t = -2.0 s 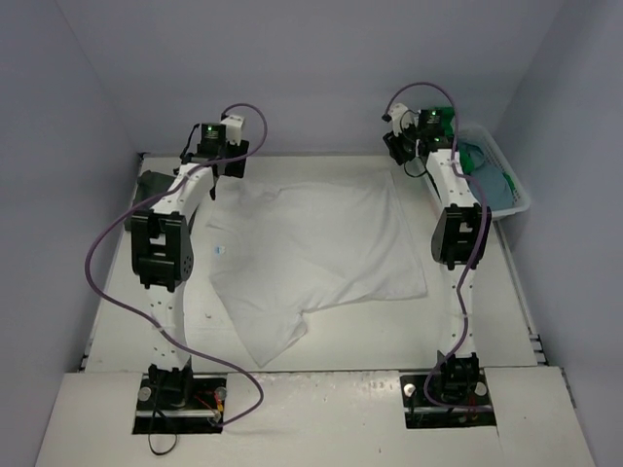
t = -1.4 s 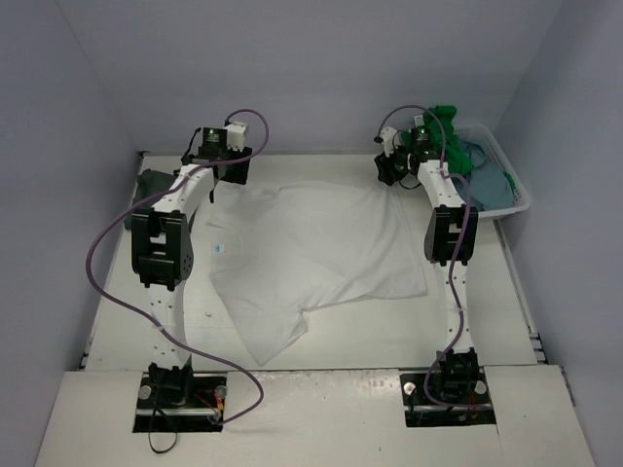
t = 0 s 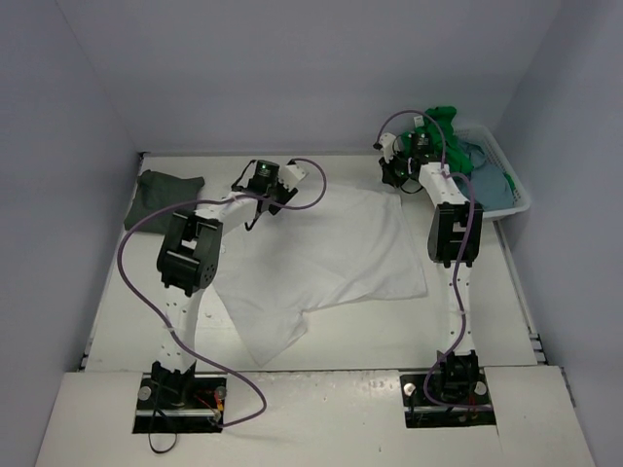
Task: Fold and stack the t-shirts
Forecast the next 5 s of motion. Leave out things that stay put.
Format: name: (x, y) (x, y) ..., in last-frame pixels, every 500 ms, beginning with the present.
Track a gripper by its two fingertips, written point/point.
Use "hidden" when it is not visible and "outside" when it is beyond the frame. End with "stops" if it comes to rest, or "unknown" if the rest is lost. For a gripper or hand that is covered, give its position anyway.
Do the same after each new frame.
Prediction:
left gripper: (273, 214)/(296, 192) (272, 200)/(294, 181) (270, 202)/(292, 181) (255, 196)/(277, 182) (234, 186)/(254, 187) (218, 184)/(238, 189) (212, 188)/(234, 191) (215, 195)/(239, 197) (219, 194)/(239, 196) (228, 192)/(236, 193) (230, 189)/(235, 189)
right gripper: (384, 176)/(396, 188) (384, 178)/(397, 189) (384, 179)/(397, 190) (385, 179)/(397, 190) (385, 180)/(397, 190) (385, 181)/(397, 191) (385, 181)/(397, 192) (385, 181)/(397, 192) (387, 186)/(398, 194) (392, 195)/(399, 198) (380, 167)/(385, 170)

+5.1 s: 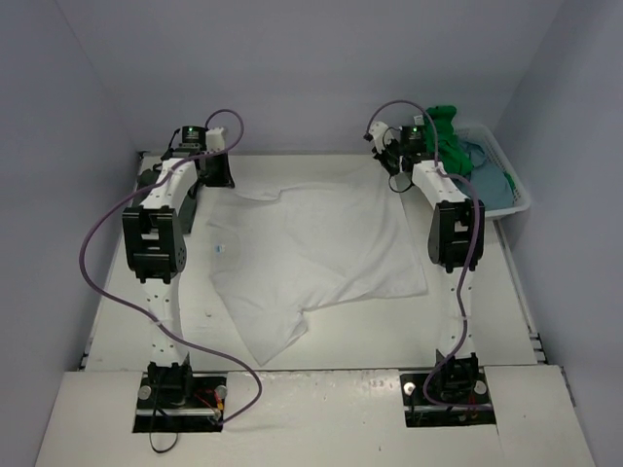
white t-shirt: (308, 251) (312, 244) (313, 246) (313, 249) (315, 255) (316, 261) stops
left gripper: (230, 188)/(235, 188) (232, 190)/(237, 189) (226, 191)/(231, 190) (232, 203)/(237, 201) (233, 217)/(238, 215) (233, 229)/(238, 228) (234, 237)/(243, 235) (238, 243)/(248, 241) (245, 244)/(253, 242) (252, 245)/(258, 243) (248, 241)/(253, 240)
right gripper: (376, 157)/(381, 161) (365, 161)/(370, 165) (371, 173)/(375, 177) (374, 171)/(378, 175) (383, 177)/(388, 181) (392, 186)/(397, 191) (394, 192)/(399, 197) (395, 194)/(401, 201) (397, 188)/(405, 200) (398, 181)/(408, 199) (390, 187)/(401, 209)

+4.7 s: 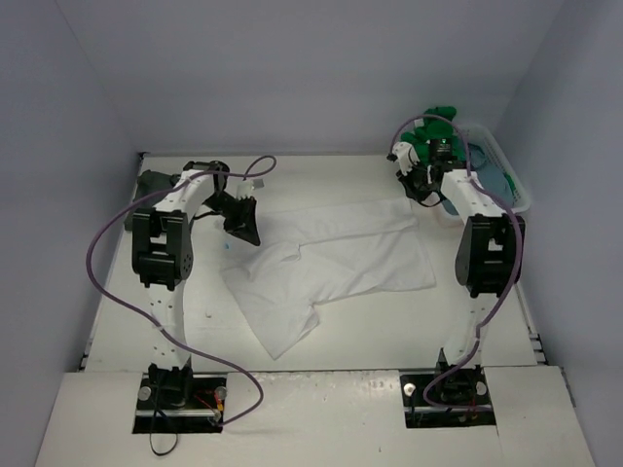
white t-shirt: (317, 265) (317, 265) (316, 264) (310, 261) (303, 253) stops
left gripper: (255, 245)/(260, 243) (244, 239)/(249, 238) (236, 232)/(241, 231) (235, 220)/(239, 219) (230, 209)/(235, 208) (225, 187)/(233, 187) (226, 208)/(237, 210) (217, 269)/(228, 272) (214, 285)/(225, 289) (222, 299)/(233, 303) (242, 329)/(275, 313)
right gripper: (399, 179)/(410, 198) (385, 192)/(396, 215) (375, 200)/(386, 226) (372, 200)/(382, 226) (367, 196)/(376, 222) (371, 186)/(382, 213) (373, 220)/(396, 246) (378, 266)/(410, 285) (380, 272)/(409, 290) (393, 277)/(402, 283) (394, 278)/(401, 282)

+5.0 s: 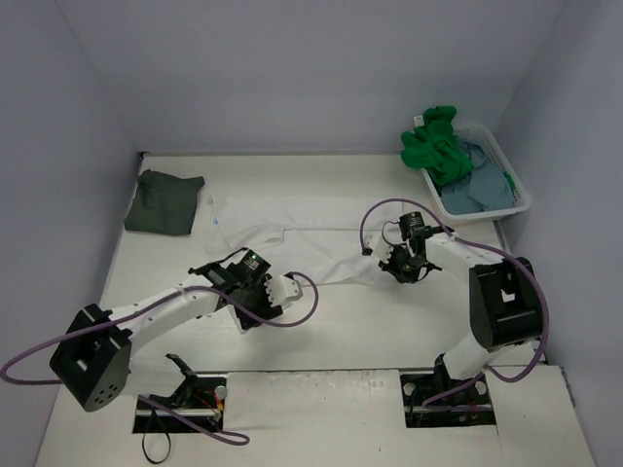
white t-shirt: (301, 250) (301, 250) (302, 249) (303, 244) (305, 238) (306, 232) (307, 228) (307, 224) stops
left gripper: (243, 330)/(276, 313) (252, 323)/(268, 314) (253, 316)/(259, 314) (237, 300)/(243, 297) (226, 272)/(232, 271) (236, 241)/(242, 239) (242, 221)/(248, 219) (246, 207)/(252, 205) (254, 205)/(262, 201) (261, 209)/(272, 202) (250, 200)/(263, 192)
right gripper: (394, 278)/(401, 282) (395, 279)/(402, 283) (394, 277)/(401, 281) (390, 255)/(397, 259) (387, 235)/(394, 240) (382, 218)/(389, 223) (381, 206)/(387, 210) (379, 199)/(384, 204) (376, 197)/(387, 208) (373, 198)/(393, 217) (375, 181)/(396, 201)

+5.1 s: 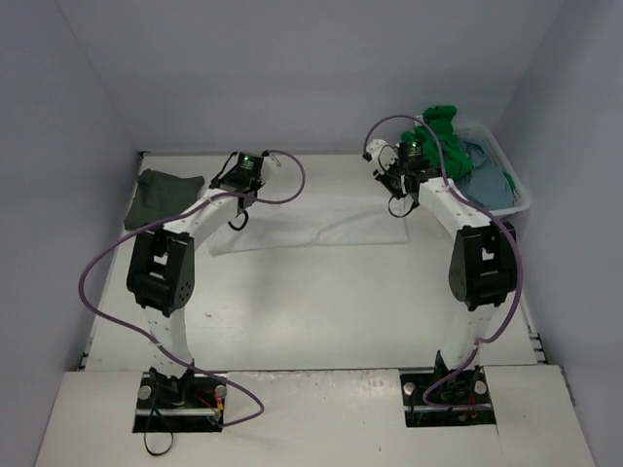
white t-shirt: (307, 222) (307, 222) (307, 223) (315, 238) (302, 256) (297, 259) stops
left gripper: (248, 198)/(261, 190) (248, 216)/(258, 208) (252, 223)/(262, 214) (257, 199)/(264, 195) (265, 183)/(272, 179) (270, 179)/(282, 167) (274, 176)/(293, 152) (244, 163)/(265, 124) (204, 225)/(222, 183) (198, 236)/(211, 194) (200, 236)/(212, 192)
right gripper: (376, 177)/(396, 197) (362, 202)/(374, 212) (361, 206)/(371, 213) (347, 248)/(355, 253) (309, 294)/(316, 299) (303, 288)/(318, 297) (305, 269)/(330, 283) (306, 286)/(338, 298) (306, 304)/(319, 349) (300, 332)/(312, 368) (283, 332)/(289, 360)

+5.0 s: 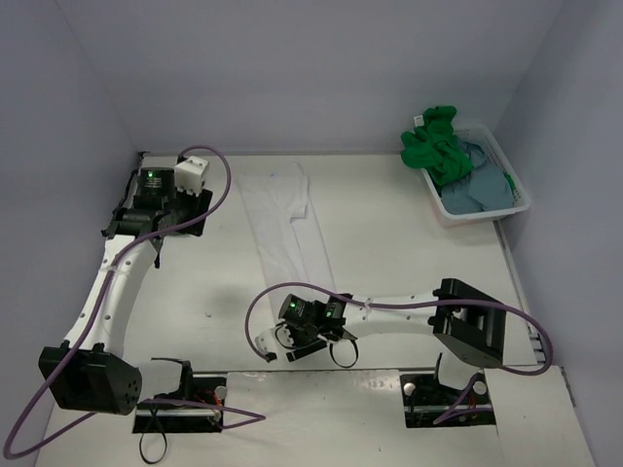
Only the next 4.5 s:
white t-shirt: (292, 260) (293, 262) (288, 257) (288, 250) (289, 244) (289, 238) (287, 232) (287, 226) (289, 219) (289, 218)
right gripper: (282, 332)/(289, 360) (293, 353)/(299, 359) (295, 339)/(301, 344) (285, 305)/(291, 309) (274, 269)/(281, 273) (266, 244)/(272, 248) (262, 241)/(269, 246) (265, 219)/(259, 241) (274, 197)/(261, 227) (279, 183)/(266, 213)

